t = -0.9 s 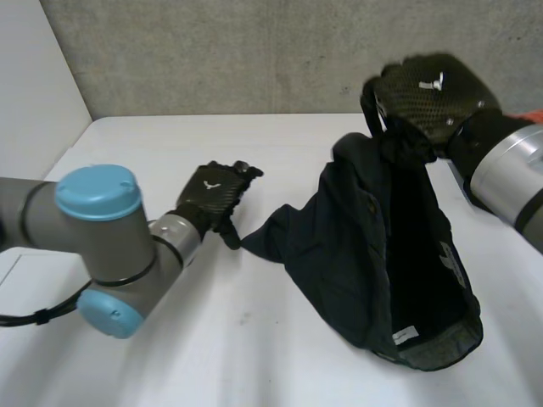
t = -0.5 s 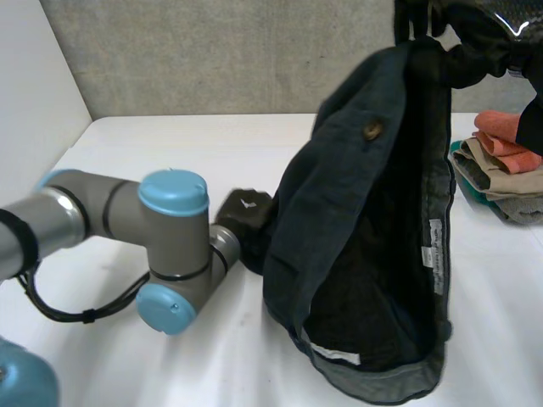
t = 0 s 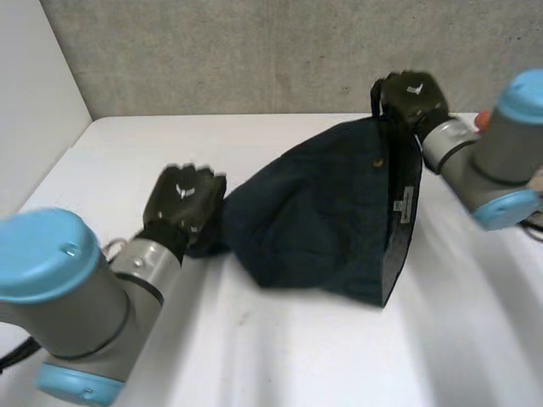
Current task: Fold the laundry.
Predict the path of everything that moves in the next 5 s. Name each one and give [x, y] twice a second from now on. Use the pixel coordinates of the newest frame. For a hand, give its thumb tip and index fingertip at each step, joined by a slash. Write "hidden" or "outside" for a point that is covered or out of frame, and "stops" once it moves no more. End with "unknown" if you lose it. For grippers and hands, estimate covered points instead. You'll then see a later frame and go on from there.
dark navy shorts: [321, 218] [307, 226] [305, 226] [291, 164] [277, 101] [263, 38] [266, 192] [266, 284] [262, 283] [259, 282] [255, 276]
left black-gloved robot hand: [204, 251]/[222, 199] [181, 270]/[192, 193] [180, 289]/[199, 239] [162, 199]/[178, 160] [145, 109]/[156, 81] [127, 19]/[134, 3] [145, 250]/[160, 224] [161, 358]/[181, 327] [176, 282]/[193, 254] [191, 206]/[205, 180] [150, 216]/[171, 171]
right black-gloved robot hand: [385, 130]/[377, 116] [403, 195]/[381, 114] [345, 312]/[321, 246] [359, 211]/[341, 164] [372, 110]/[361, 82] [386, 8]/[381, 0] [392, 206]/[378, 186] [394, 322]/[374, 296] [390, 319]/[369, 294] [385, 315]/[365, 291] [383, 302]/[361, 273]

